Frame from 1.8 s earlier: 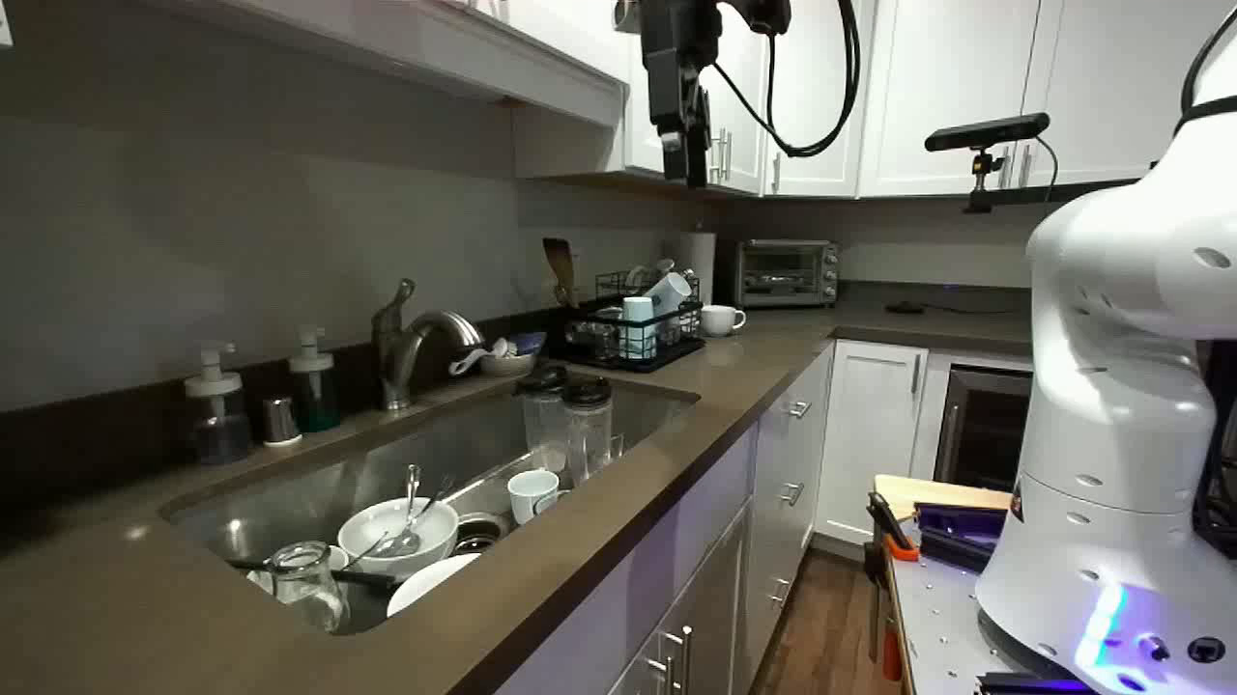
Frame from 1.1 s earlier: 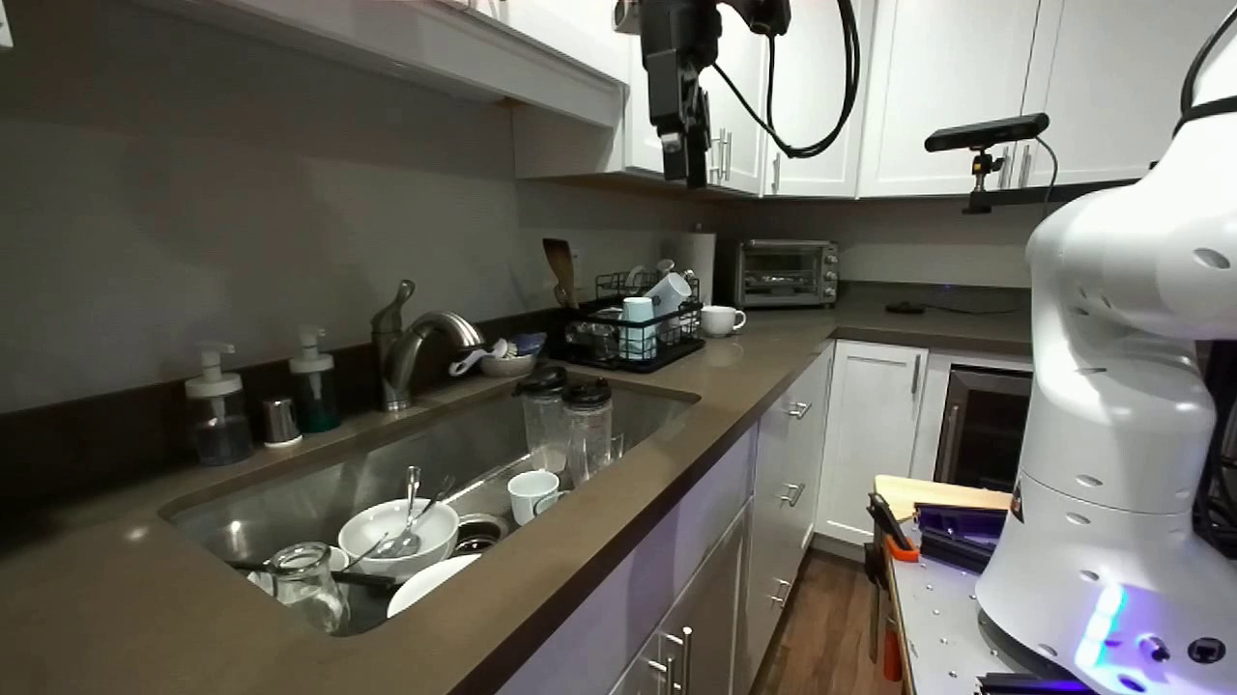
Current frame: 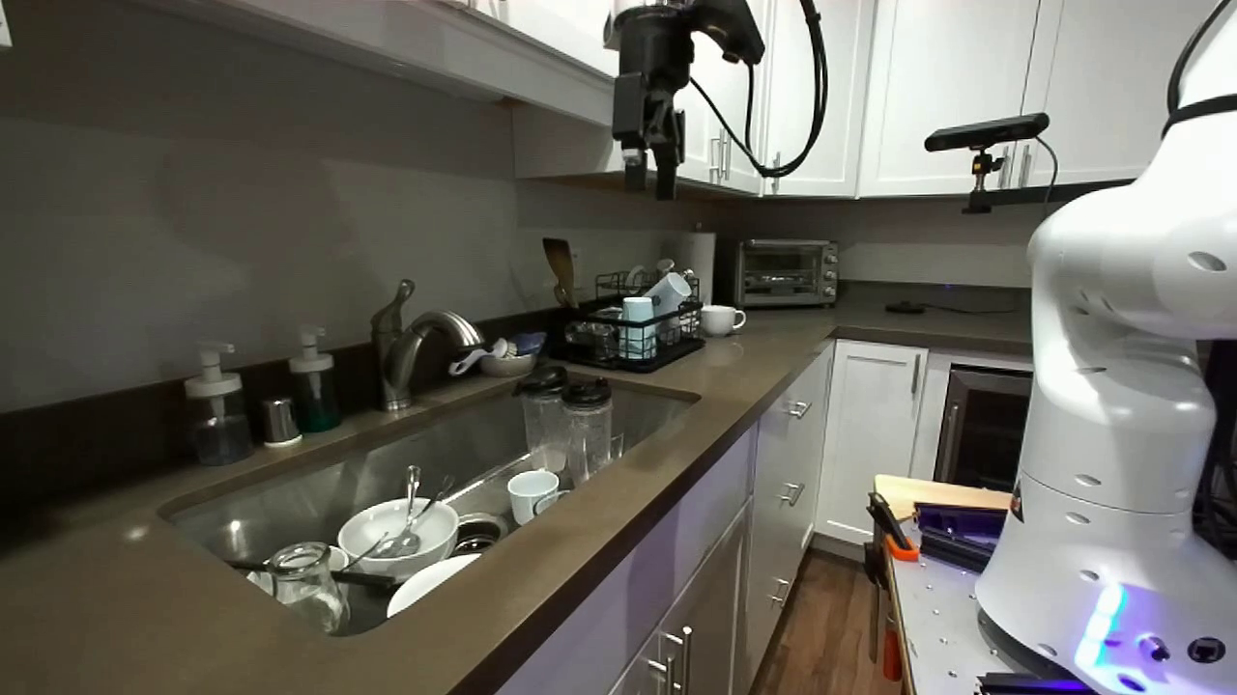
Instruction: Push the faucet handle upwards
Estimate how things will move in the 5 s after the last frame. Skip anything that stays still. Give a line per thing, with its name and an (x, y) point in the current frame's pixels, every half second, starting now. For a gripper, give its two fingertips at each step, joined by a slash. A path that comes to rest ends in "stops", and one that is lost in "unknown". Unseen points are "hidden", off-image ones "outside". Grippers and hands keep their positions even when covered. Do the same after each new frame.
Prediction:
gripper: (666, 200)/(637, 192) (626, 247)/(587, 234) (602, 306)/(550, 299) (591, 315)/(536, 318) (555, 294)/(497, 287) (536, 238)/(485, 229) (488, 238)/(438, 229) (490, 245)/(440, 238) (488, 245)/(439, 241) (449, 262)/(422, 261) (423, 293)/(422, 293)

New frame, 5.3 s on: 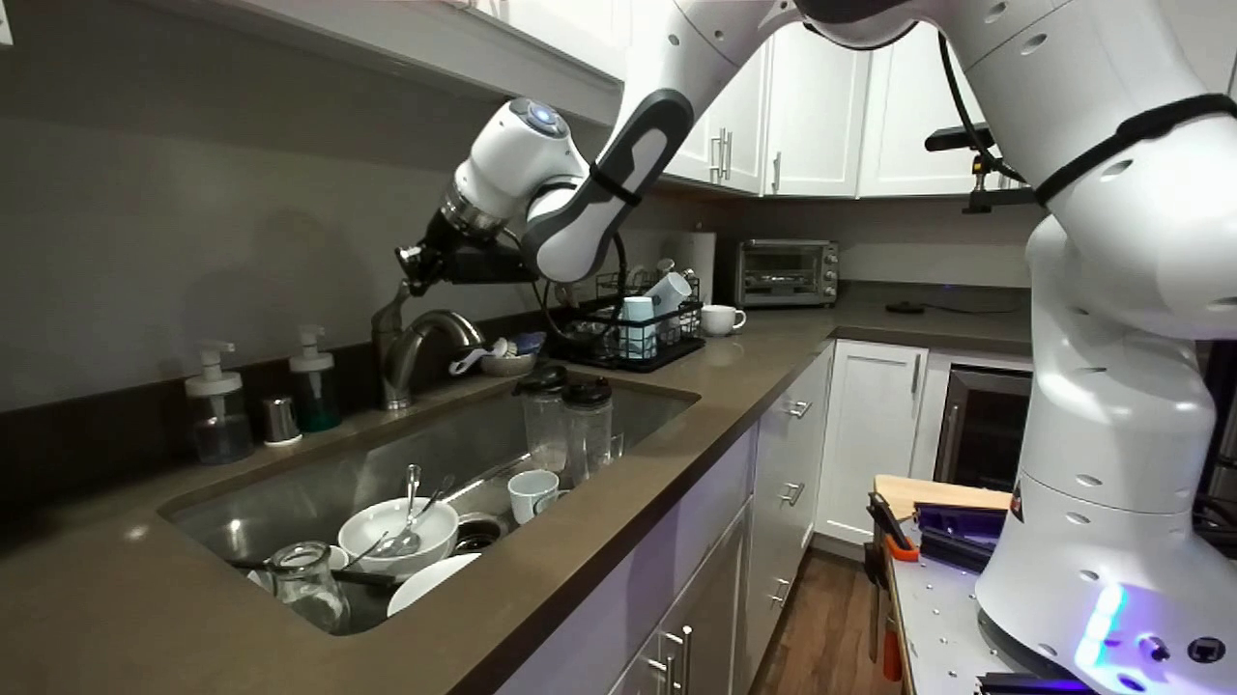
gripper: (416, 291)/(413, 291) (409, 296)/(407, 296) (408, 294)/(406, 294) (413, 300)/(410, 300) (416, 280)/(414, 280) (415, 254)/(413, 254) (413, 273)/(410, 273) (421, 282)/(419, 282) (418, 287)/(415, 287) (422, 287)/(419, 287) (411, 289)/(409, 289)

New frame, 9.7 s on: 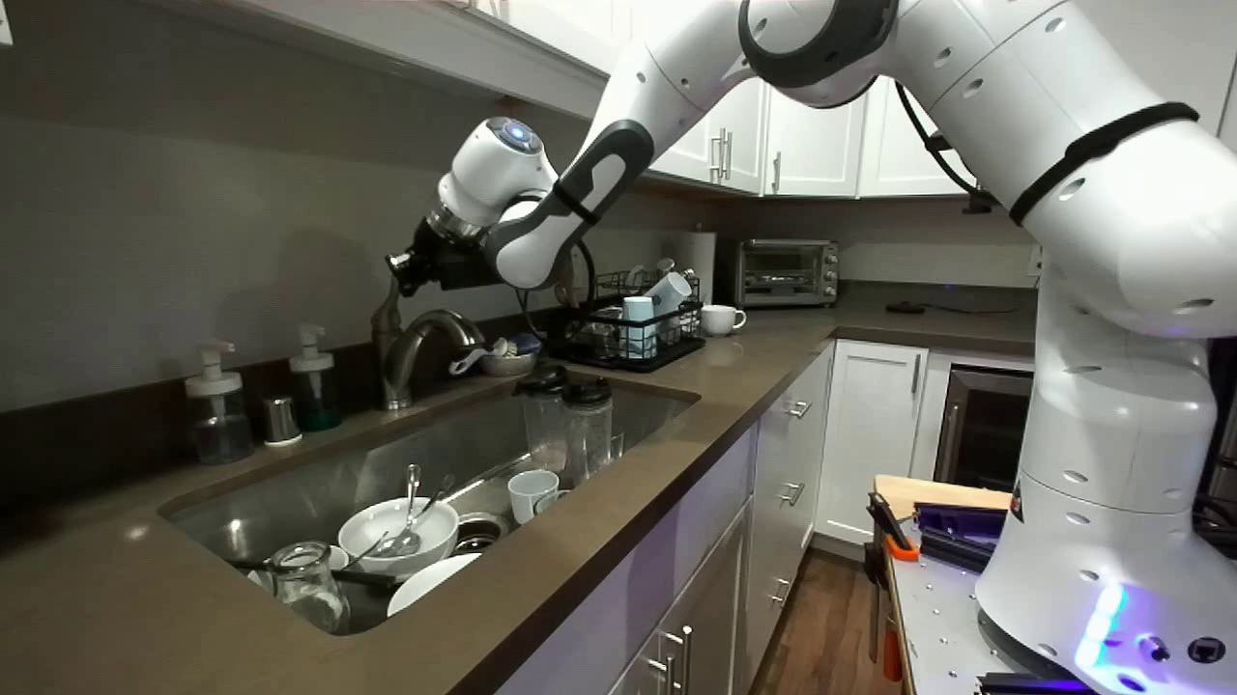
gripper: (406, 292)/(404, 292) (397, 254)/(395, 254) (396, 242)/(394, 242) (398, 241)/(396, 241) (400, 237)/(396, 237) (419, 238)/(393, 238) (442, 243)/(394, 244) (463, 243)/(414, 244) (488, 248)/(439, 249) (529, 239)/(481, 243) (574, 228)/(525, 236)

